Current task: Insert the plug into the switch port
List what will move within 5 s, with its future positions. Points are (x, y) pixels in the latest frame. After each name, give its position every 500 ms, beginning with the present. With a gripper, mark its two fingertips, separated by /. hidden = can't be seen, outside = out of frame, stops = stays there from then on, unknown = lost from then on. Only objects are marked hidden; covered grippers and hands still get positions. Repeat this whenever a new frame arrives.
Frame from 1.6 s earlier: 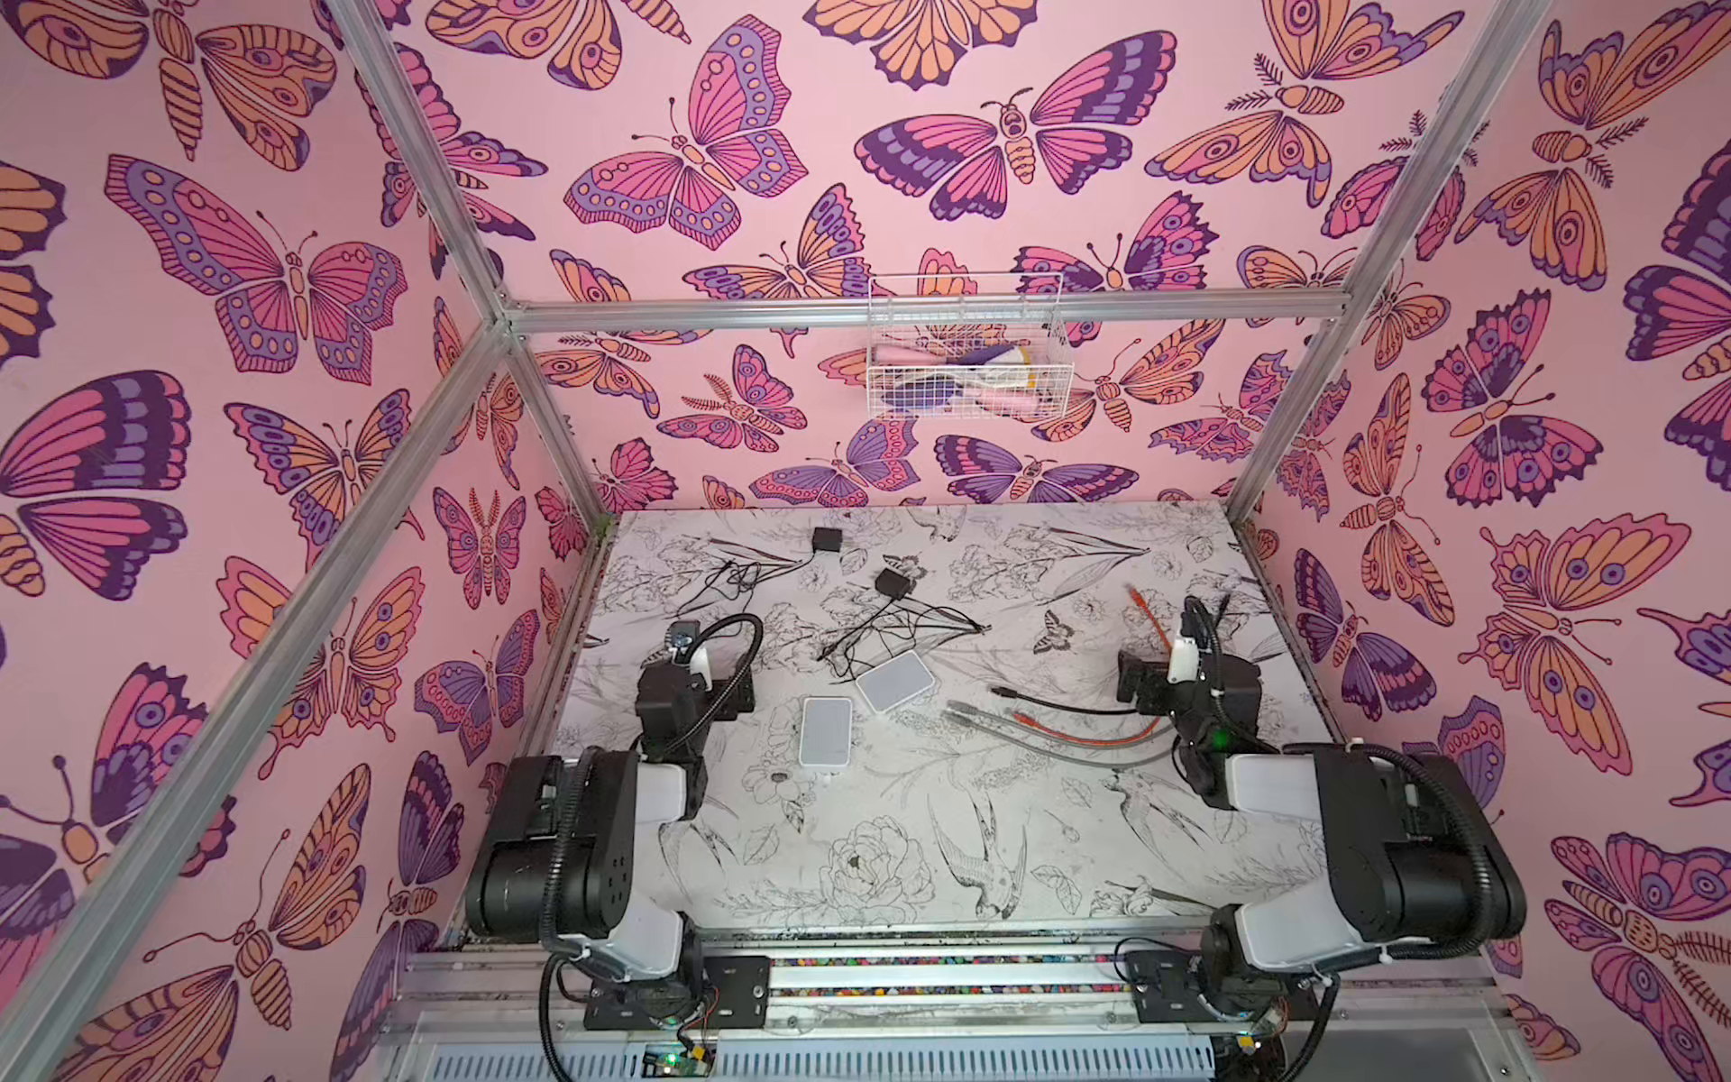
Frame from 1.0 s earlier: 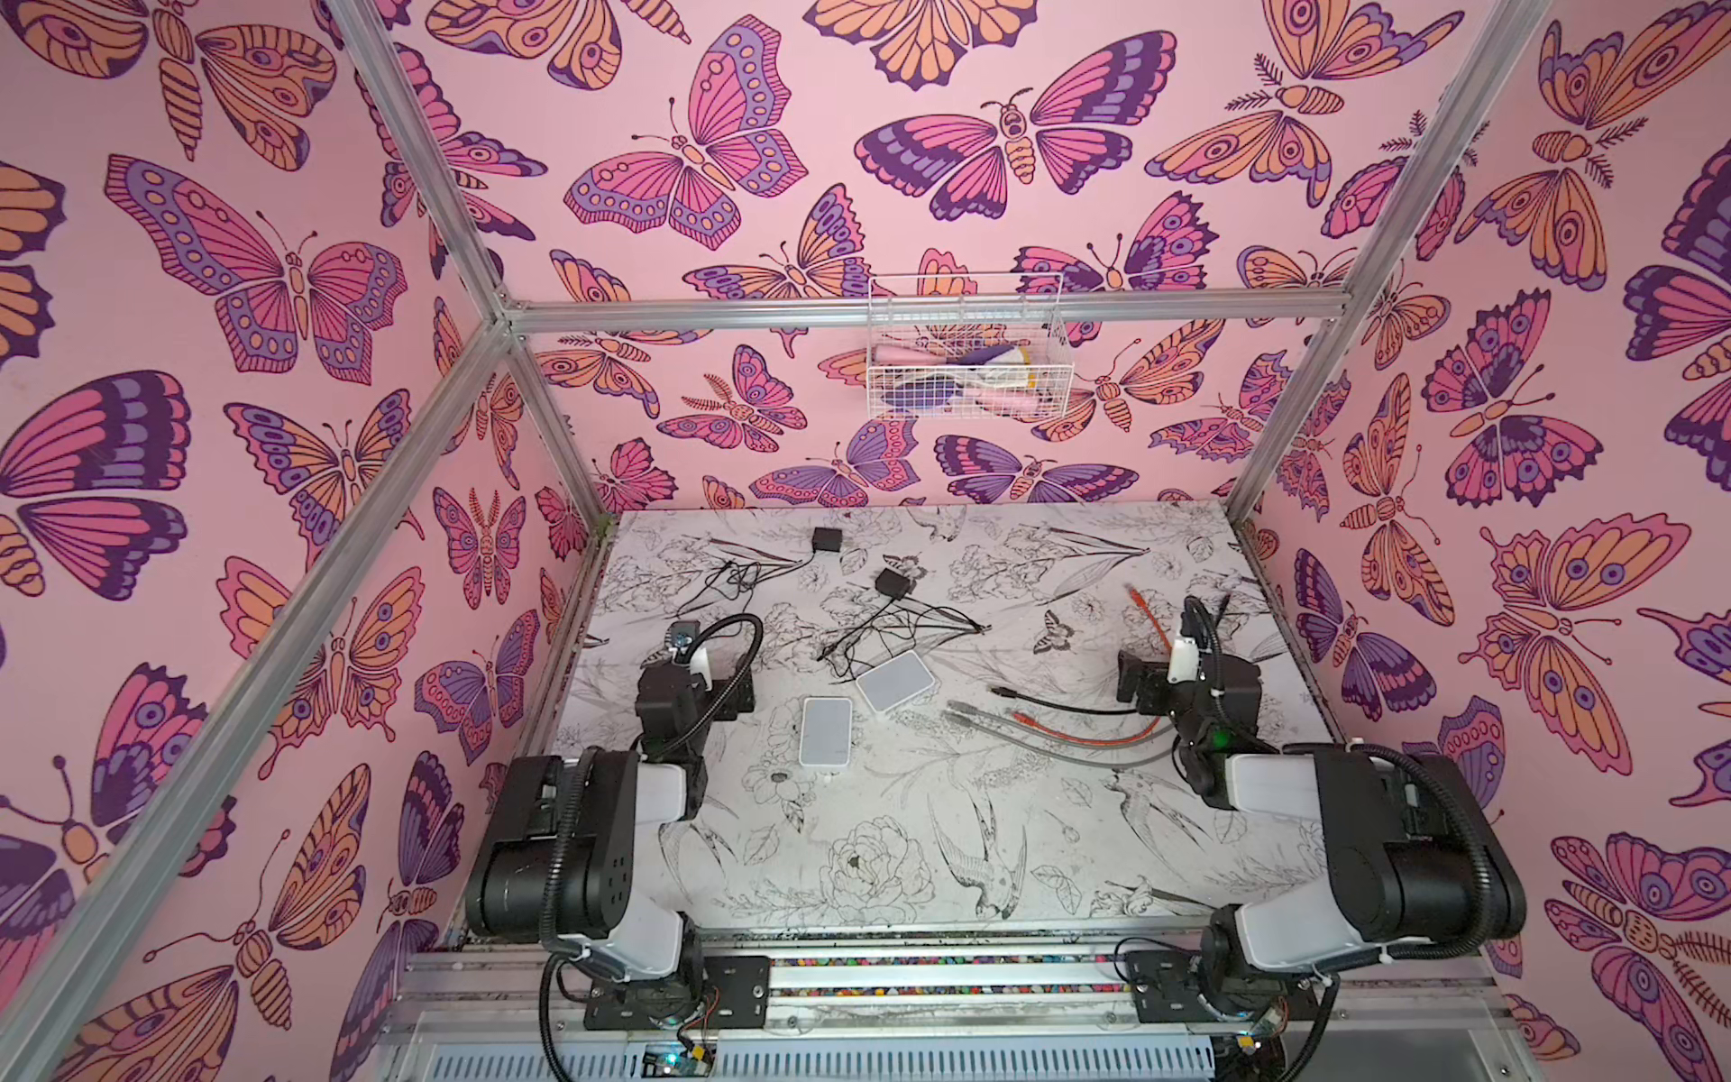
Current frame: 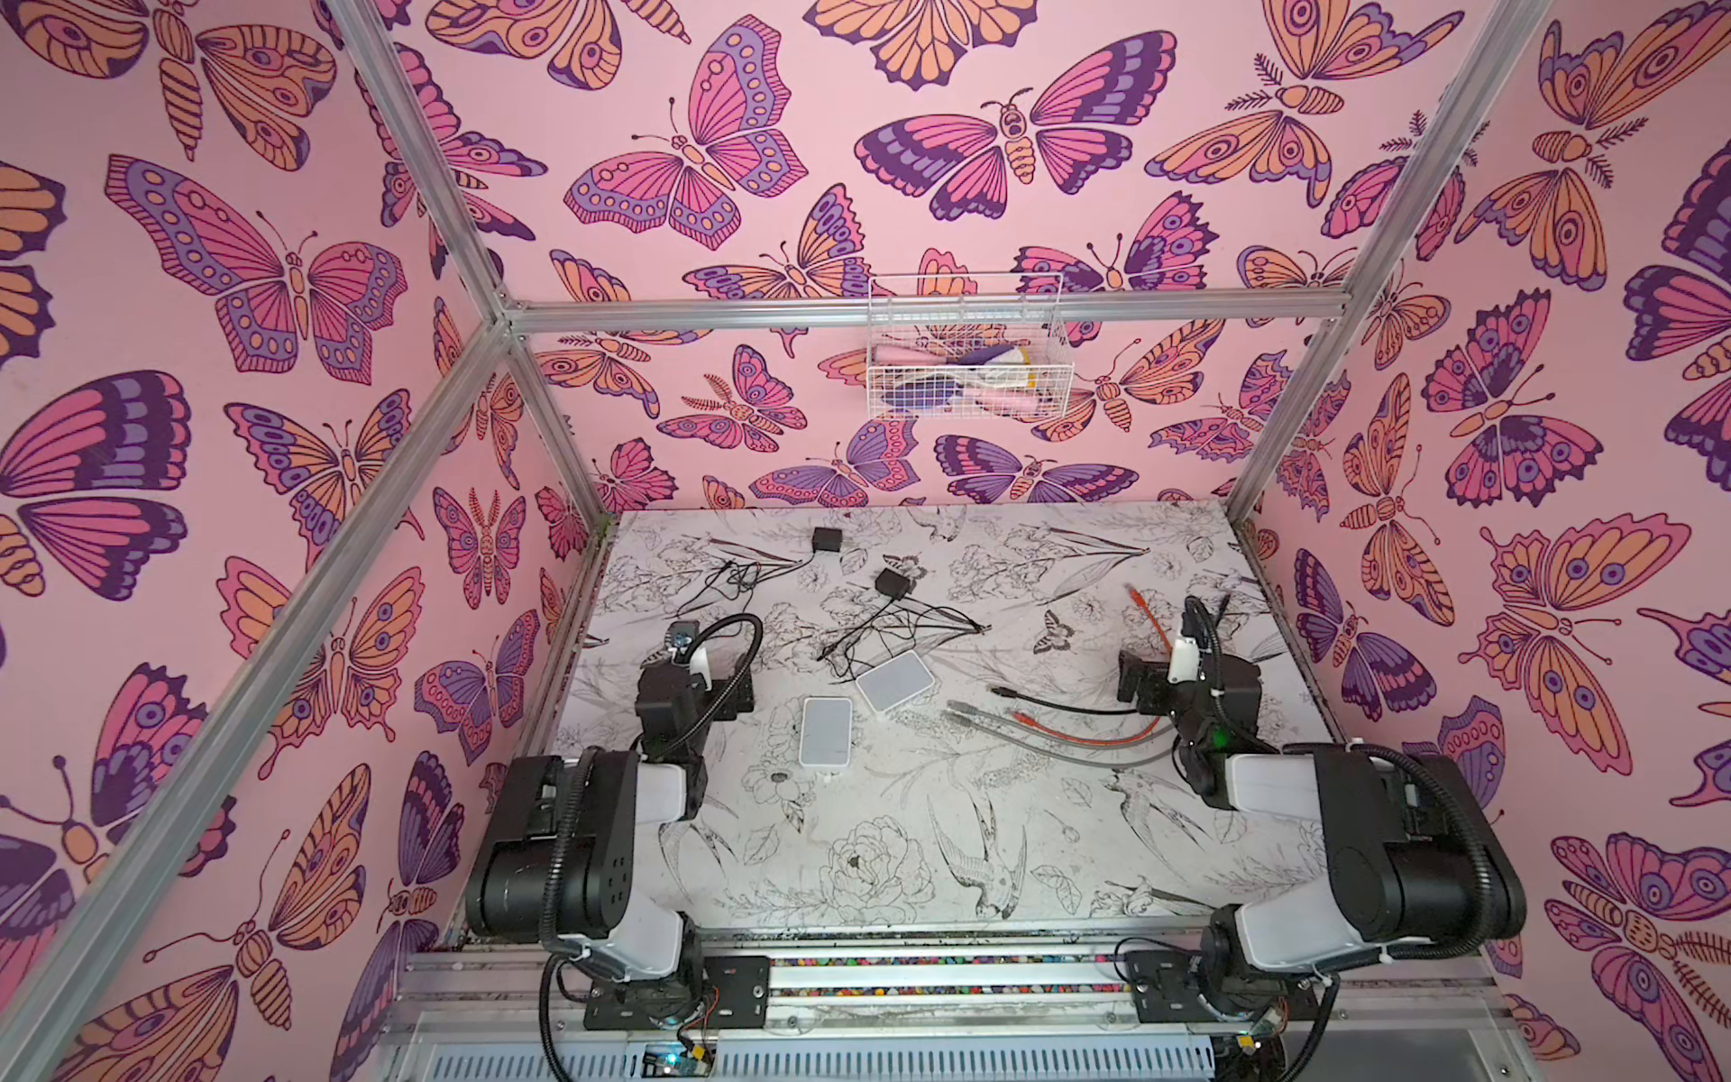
robot's left gripper: (679, 659)/(743, 658) (655, 639)/(724, 631) (671, 576)/(742, 554) (700, 659)/(757, 629) (715, 607)/(753, 577) (688, 594)/(720, 570) (673, 593)/(705, 572) (685, 608)/(708, 592) (714, 637)/(730, 626) (725, 642)/(738, 631) (710, 615)/(726, 606)
robot's right gripper: (1123, 655)/(1186, 658) (1159, 583)/(1231, 589) (1098, 579)/(1148, 613) (1003, 662)/(1039, 669) (978, 716)/(1004, 714) (989, 734)/(1015, 728) stops

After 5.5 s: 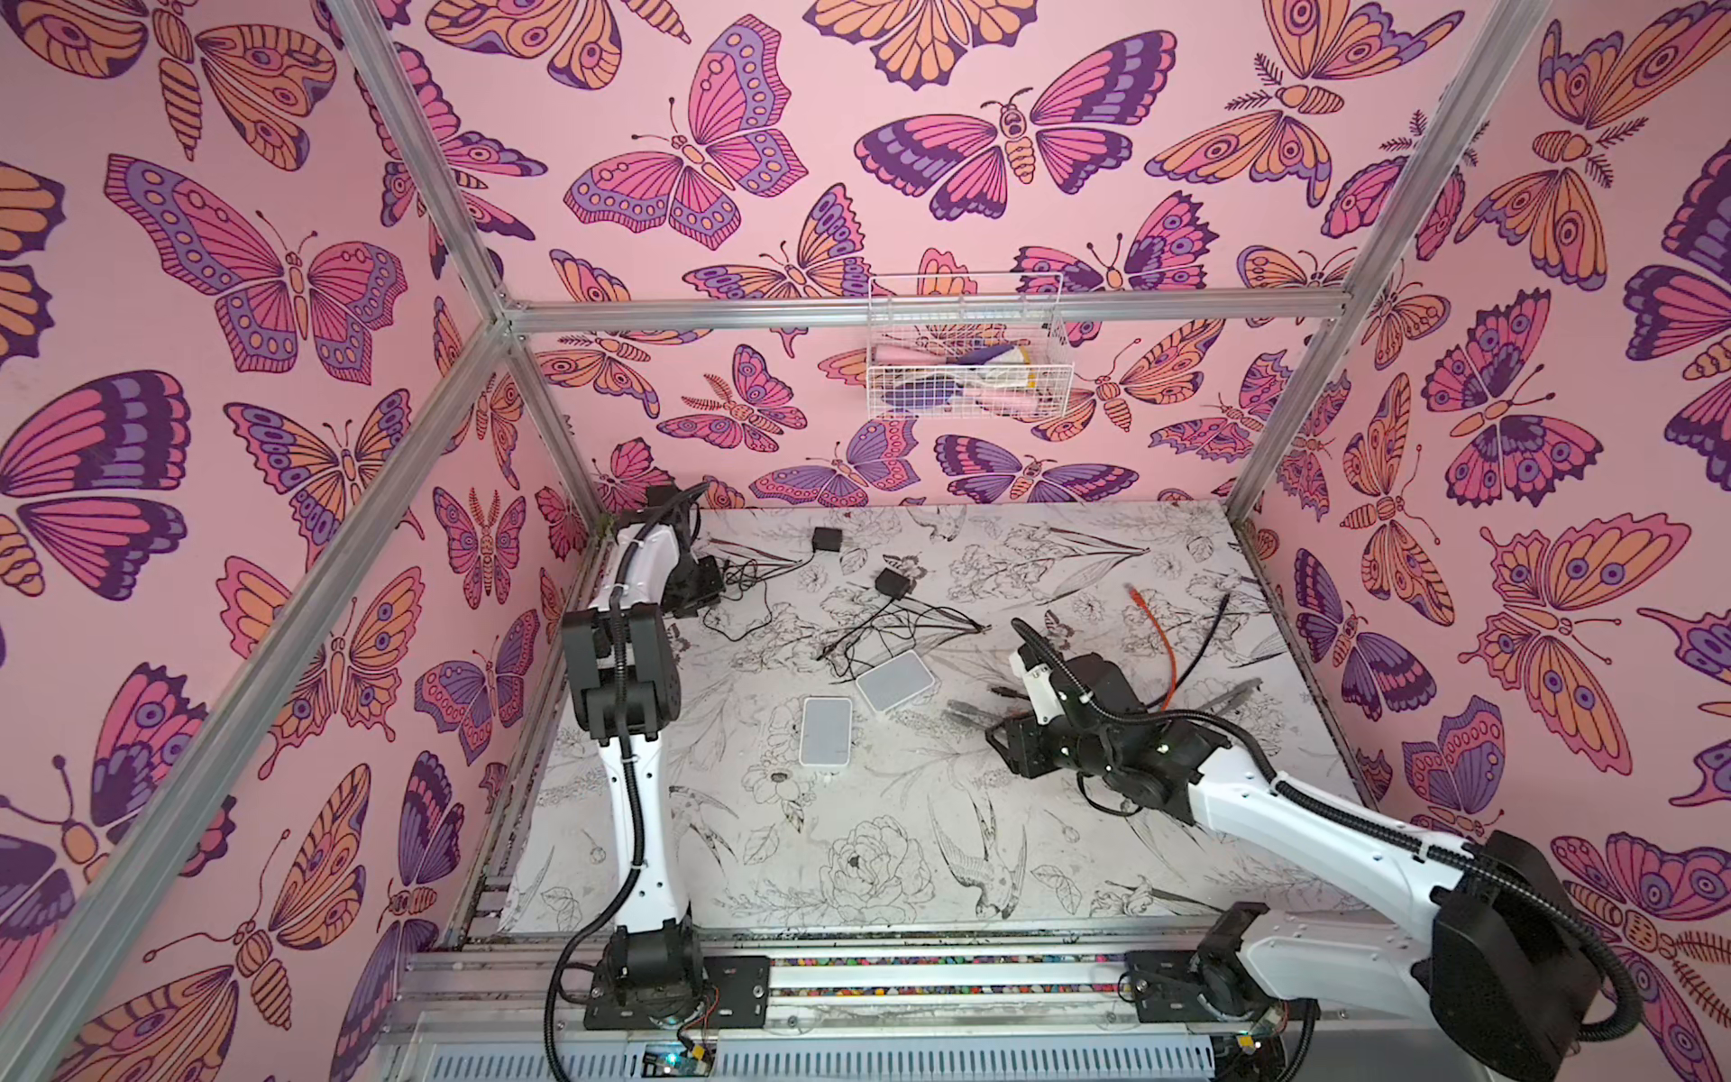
black power adapter with cable and plug: (760, 576) (760, 576) (765, 584) (782, 598) (784, 603) (784, 603) (781, 603) (787, 598) (803, 601) stops
robot's left gripper: (701, 613)/(718, 607) (710, 616)/(715, 615) (736, 680)/(737, 679) (739, 664)/(741, 664) (728, 667)/(753, 658) (744, 660)/(764, 653) (730, 676)/(732, 675) (756, 595)/(757, 595) (848, 614)/(849, 616) (887, 634)/(888, 635) (889, 638)/(890, 640)
robot's right gripper: (988, 735)/(1016, 726) (990, 734)/(1018, 725) (995, 730)/(1023, 722) (983, 706)/(1009, 698) (969, 683)/(998, 673) (983, 693)/(1013, 684) (993, 690)/(1023, 681) (1003, 667)/(1032, 660) (982, 617)/(1002, 618) (930, 584)/(946, 582) (911, 640)/(921, 634)

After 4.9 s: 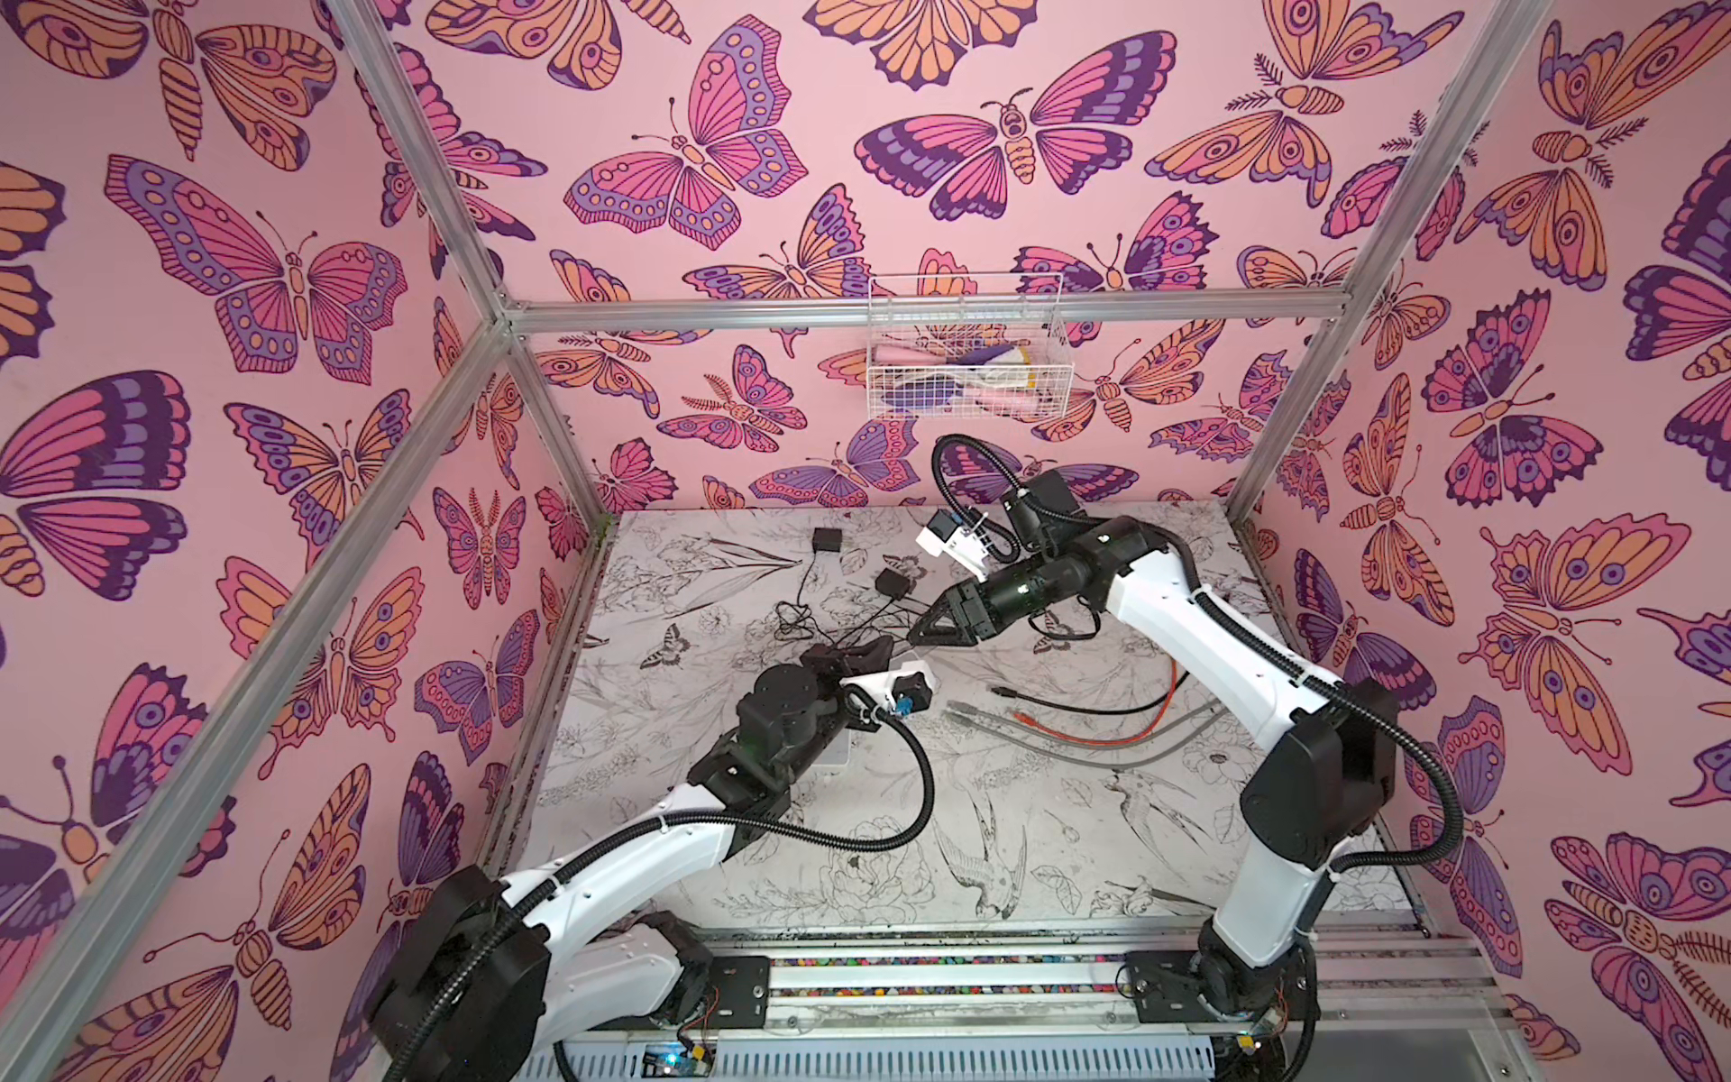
robot's left gripper: (889, 638)/(889, 639) (895, 643)/(896, 644) (895, 644)/(896, 645) (896, 646)/(897, 648) (897, 647)/(898, 649) (896, 650)/(897, 651) (895, 650)/(896, 651) (879, 624)/(897, 664) (799, 576)/(857, 607) (878, 668)/(908, 662) (901, 650)/(918, 636)

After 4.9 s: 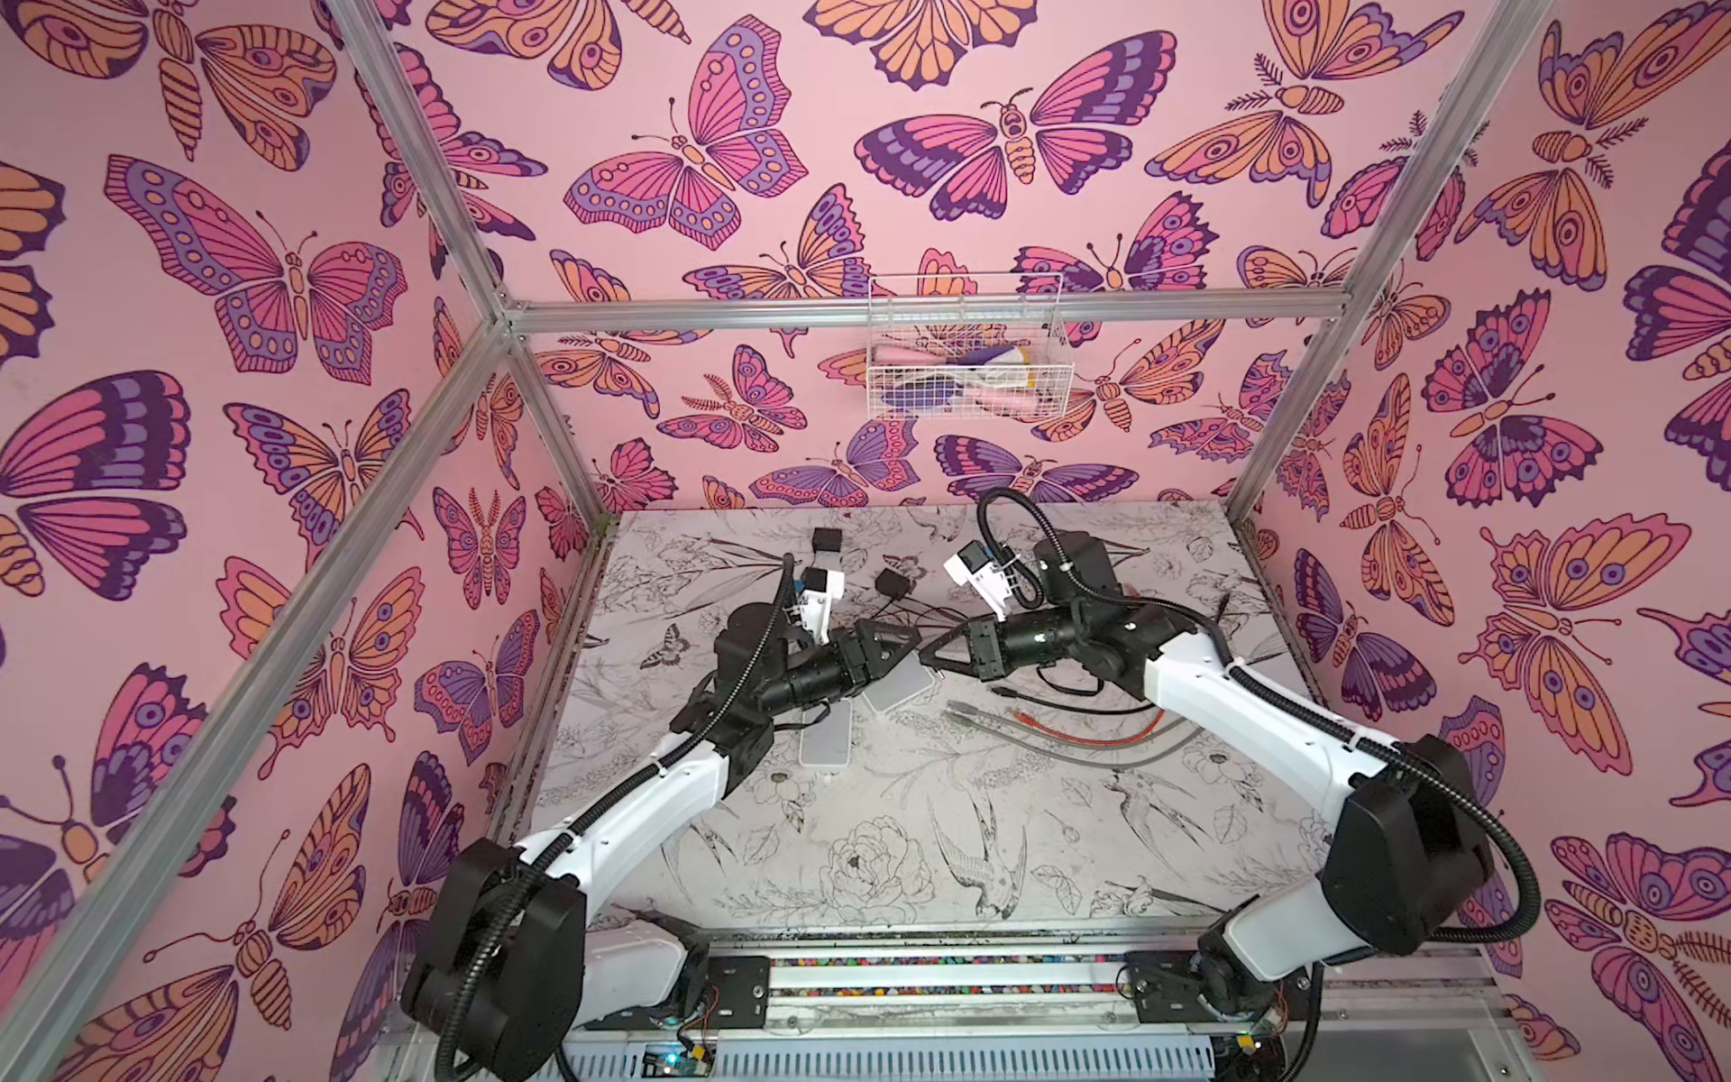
robot's left gripper: (900, 649)/(920, 635) (878, 621)/(884, 615) (883, 611)/(884, 611) (880, 629)/(898, 621) (885, 637)/(886, 636) (890, 638)/(890, 638) (894, 651)/(894, 651) (899, 655)/(899, 655) (901, 657)/(901, 657) (875, 661)/(906, 662) (802, 706)/(864, 696)
robot's right gripper: (922, 657)/(923, 657) (915, 687)/(916, 686) (916, 695)/(917, 694) (905, 686)/(906, 685) (896, 667)/(897, 667) (895, 690)/(905, 680) (913, 685)/(918, 675) (904, 701)/(909, 692) (899, 696)/(900, 695) (903, 654)/(904, 654) (924, 595)/(925, 596)

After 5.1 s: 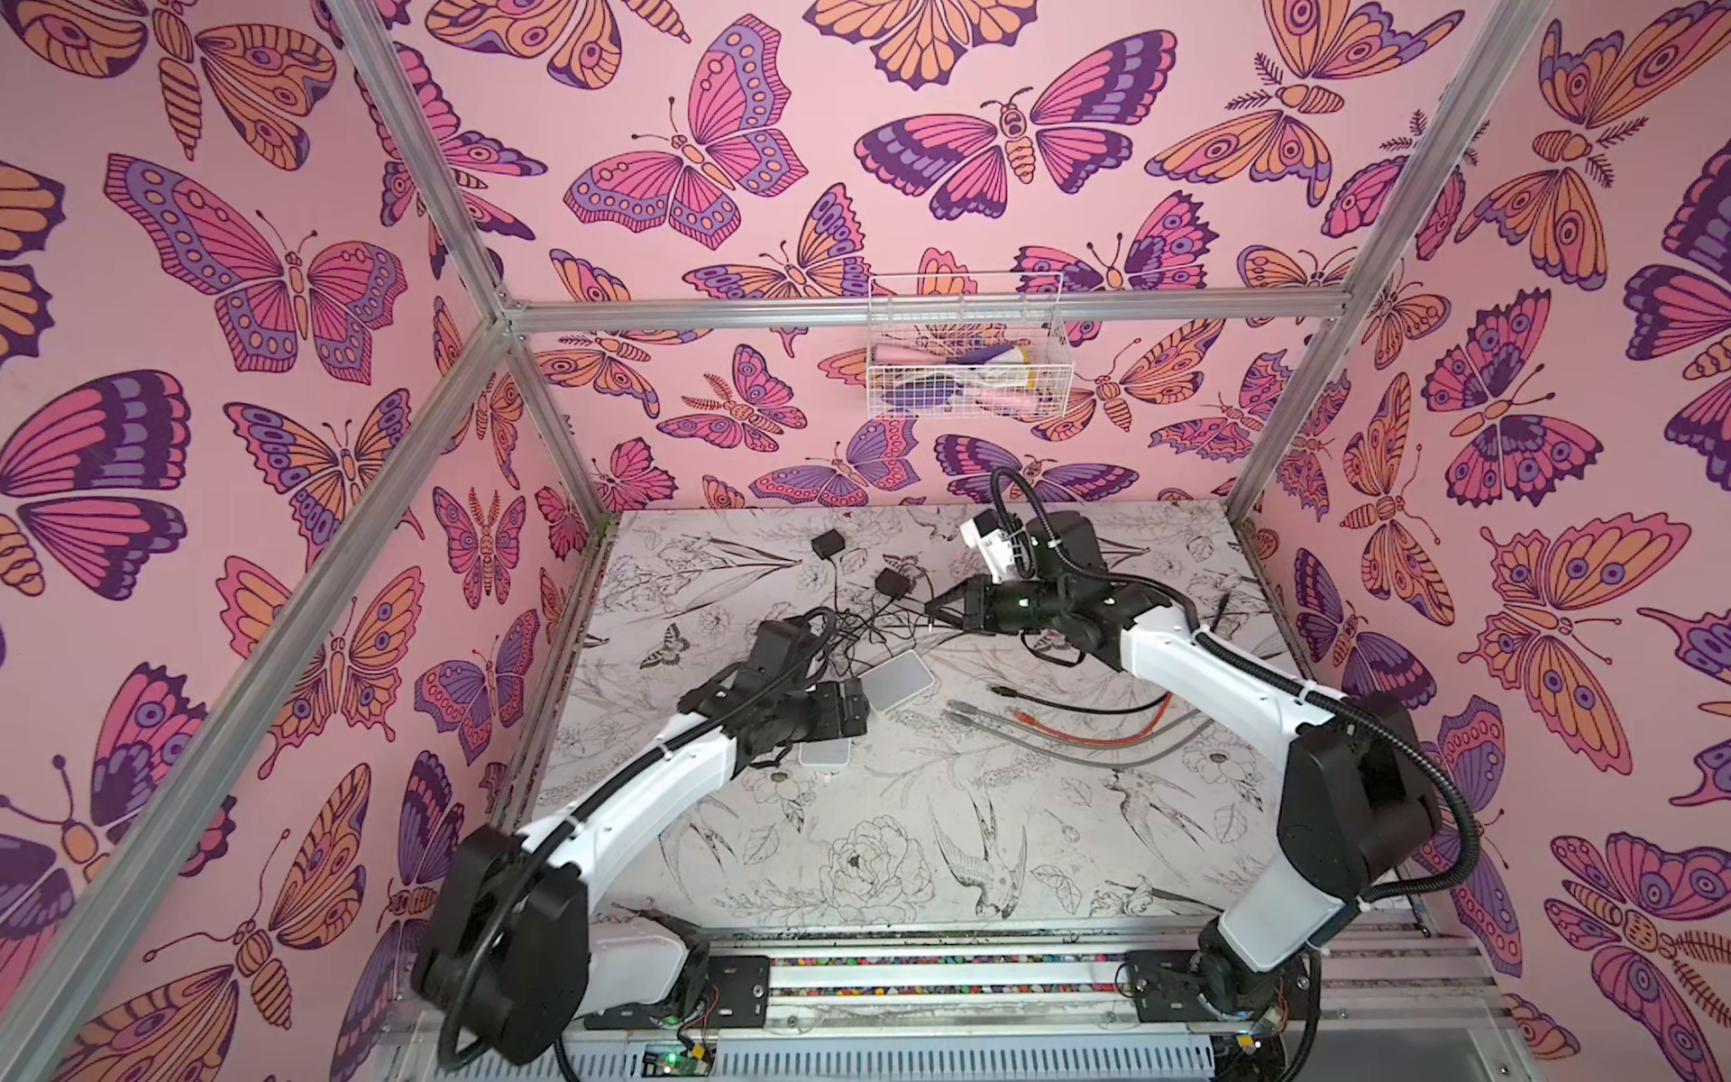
white network switch: (825, 730) (825, 730) (825, 730) hidden (903, 757) (914, 764) (917, 778) stops
robot's left gripper: (801, 715)/(866, 707) (796, 735)/(862, 734) (809, 738)/(852, 739) (852, 726)/(894, 741) (887, 744)/(918, 789) (905, 746)/(929, 802) (909, 757)/(930, 816) stops
robot's right gripper: (928, 609)/(930, 610) (944, 640)/(946, 640) (951, 644)/(953, 644) (972, 656)/(973, 656) (958, 672)/(959, 671) (940, 693)/(941, 691) (929, 724)/(929, 721) (922, 729)/(923, 726) (921, 727)/(922, 724) (919, 743)/(920, 740) (915, 743)/(916, 740)

